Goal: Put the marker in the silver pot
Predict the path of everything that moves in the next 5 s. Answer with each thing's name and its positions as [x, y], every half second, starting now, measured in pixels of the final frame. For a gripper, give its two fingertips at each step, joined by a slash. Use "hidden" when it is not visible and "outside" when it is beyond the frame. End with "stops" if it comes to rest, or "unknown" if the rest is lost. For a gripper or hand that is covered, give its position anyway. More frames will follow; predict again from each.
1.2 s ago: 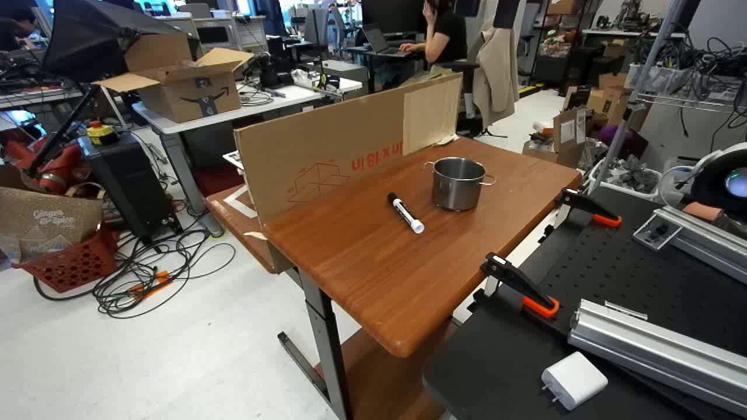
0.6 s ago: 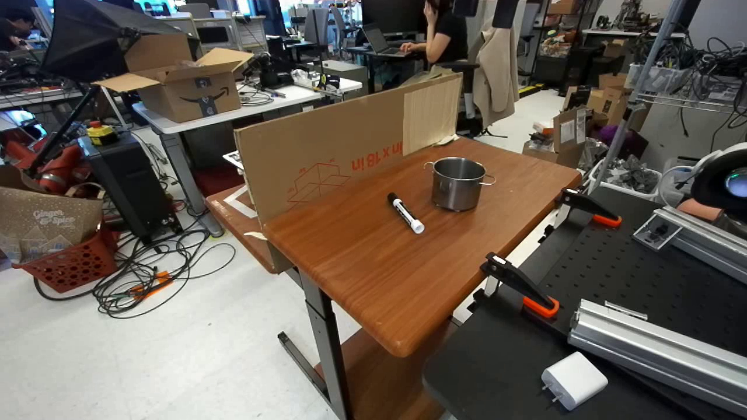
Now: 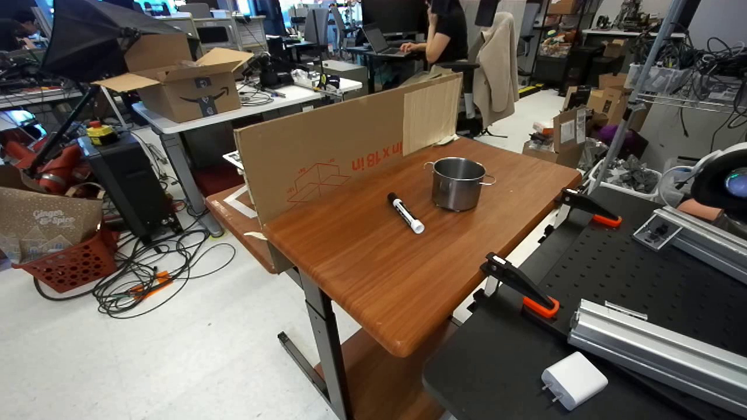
black and white marker: [405, 212] [405, 212] [405, 212] [405, 212] [405, 212] [405, 212] [400, 213] [394, 213] [380, 186] [381, 162] [395, 148]
gripper: [483, 24]/[445, 13] [447, 61]/[402, 57] [426, 116]/[379, 119] [419, 155]/[373, 164] [416, 180]/[373, 192] [414, 195]/[372, 209] [404, 208]/[378, 217] [393, 209]/[384, 213] [377, 183]/[368, 186] [376, 153]/[367, 156] [391, 137]/[383, 139]

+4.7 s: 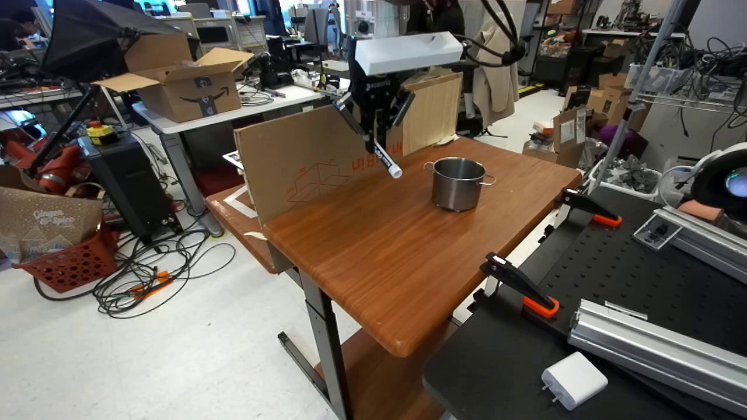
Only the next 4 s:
black and white marker: [384, 156] [400, 143] [418, 144] [428, 146] [434, 154] [442, 161] [451, 168] stops
gripper: [381, 148]/[372, 151] [397, 131]/[388, 134] [415, 131]/[406, 133] [425, 133]/[416, 136] [431, 143]/[423, 145] [436, 154]/[428, 156] [446, 151]/[417, 160] [448, 141]/[407, 152] [448, 122]/[405, 132]

